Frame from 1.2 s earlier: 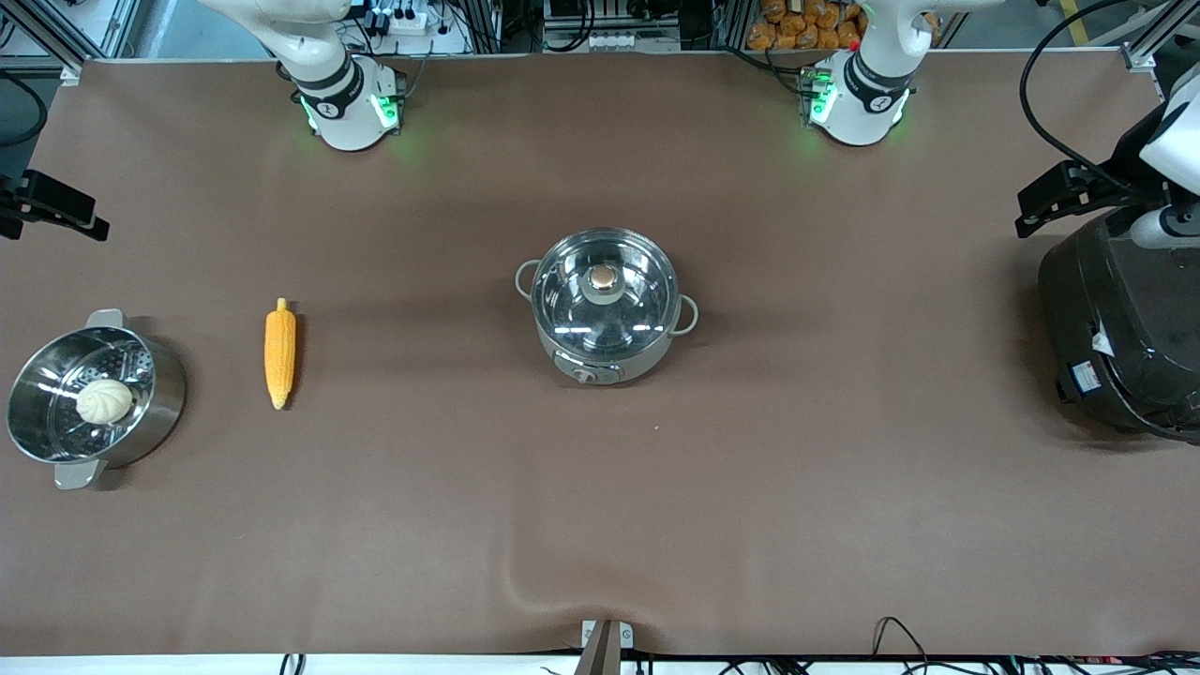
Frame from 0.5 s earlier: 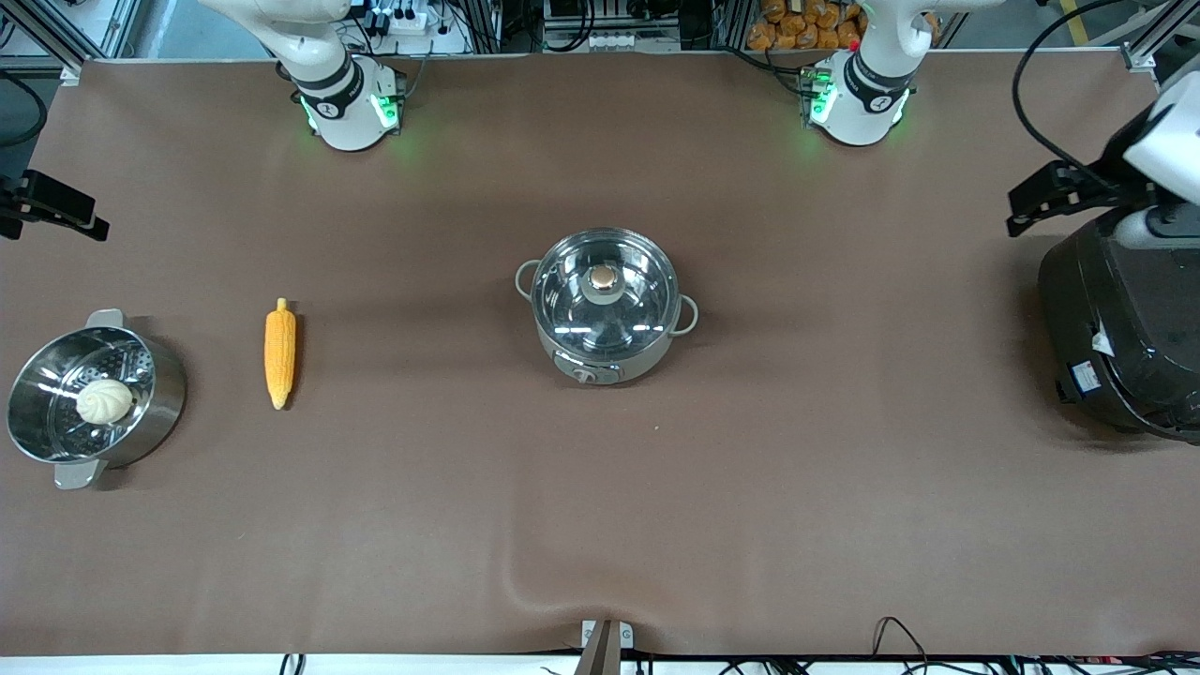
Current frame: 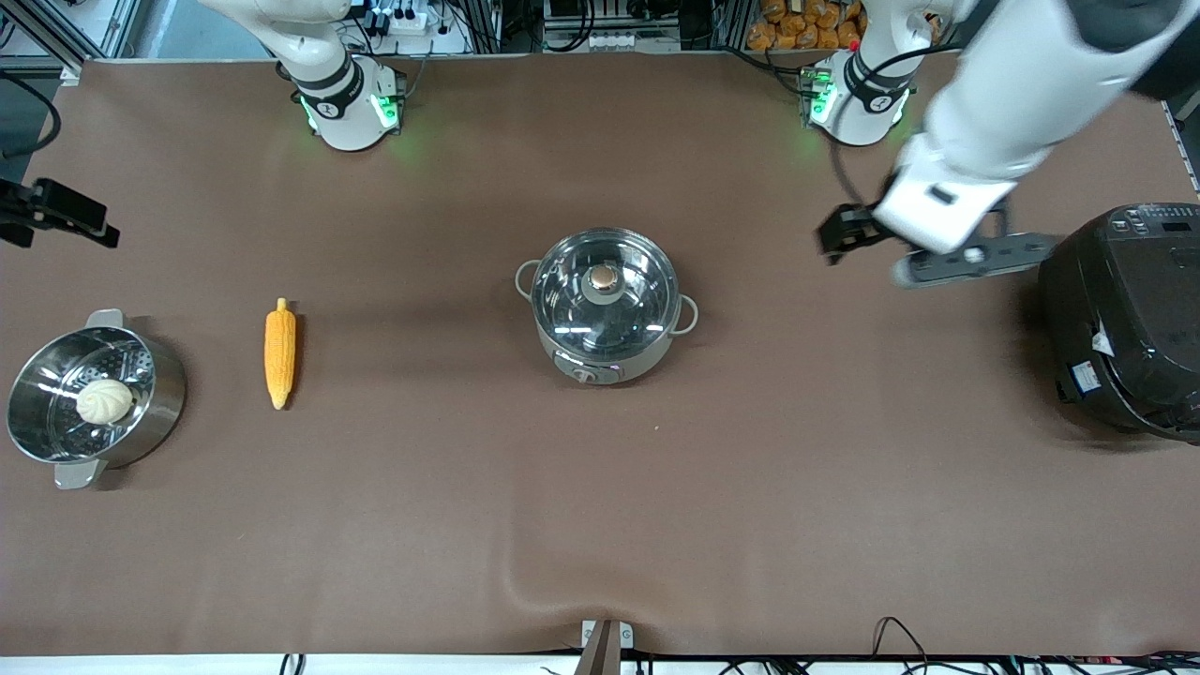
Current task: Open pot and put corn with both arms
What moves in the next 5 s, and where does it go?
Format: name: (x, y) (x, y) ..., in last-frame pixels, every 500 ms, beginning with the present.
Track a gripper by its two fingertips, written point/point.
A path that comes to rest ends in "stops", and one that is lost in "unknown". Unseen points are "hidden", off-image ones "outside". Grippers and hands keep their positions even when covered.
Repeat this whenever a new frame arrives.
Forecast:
yellow corn cob: (279, 354) (279, 354) (279, 354) (279, 354) (279, 354) (282, 354) (283, 354) (297, 356) (382, 339) (530, 292) (592, 311)
glass pot lid: (604, 292) (604, 292) (604, 292) (604, 292) (604, 292) (604, 292) (604, 292) (636, 288) (749, 297) (918, 332) (904, 365)
robot's left gripper: (829, 259)/(903, 247) (692, 281)/(757, 264) (620, 282)/(680, 268) (584, 278)/(641, 265) (576, 286)/(630, 274) (583, 287)/(626, 278) (588, 285)/(616, 279) (593, 282)/(623, 275) (752, 281)/(790, 273) (917, 327)/(954, 320) (899, 360)/(929, 355)
robot's right gripper: (36, 242)/(115, 242) (128, 322)/(196, 321) (173, 331)/(227, 335) (221, 342)/(270, 342) (252, 342)/(298, 339) (264, 352)/(309, 348) (273, 355)/(294, 353) (279, 356)/(298, 354) (349, 354)/(368, 354) (530, 285)/(550, 288) (582, 308)/(600, 312)

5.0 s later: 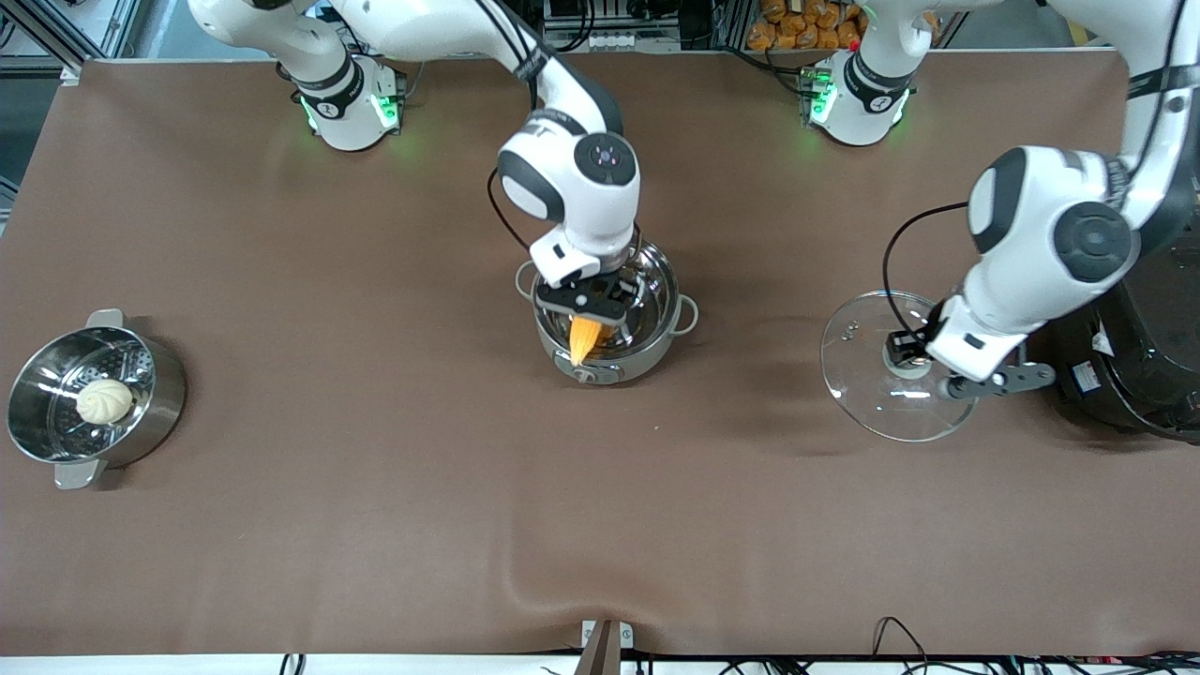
glass pot lid: (904, 366) (881, 350) (868, 335) (863, 332) stops
robot's left gripper: (898, 360)/(929, 355) (875, 346)/(903, 342) (863, 327)/(890, 323) (858, 328)/(884, 324) (854, 336)/(883, 333) (900, 358)/(960, 348) (984, 317)/(1063, 302) (1008, 290)/(1086, 276) (1009, 267)/(1091, 258) (988, 242)/(1072, 241) (986, 235)/(1067, 235)
robot's right gripper: (581, 309)/(600, 313) (568, 314)/(615, 326) (491, 303)/(550, 317) (316, 335)/(381, 340) (194, 294)/(259, 302) (104, 231)/(176, 244) (81, 224)/(158, 232) (86, 221)/(165, 223) (69, 211)/(150, 213) (53, 204)/(133, 207) (49, 205)/(129, 207)

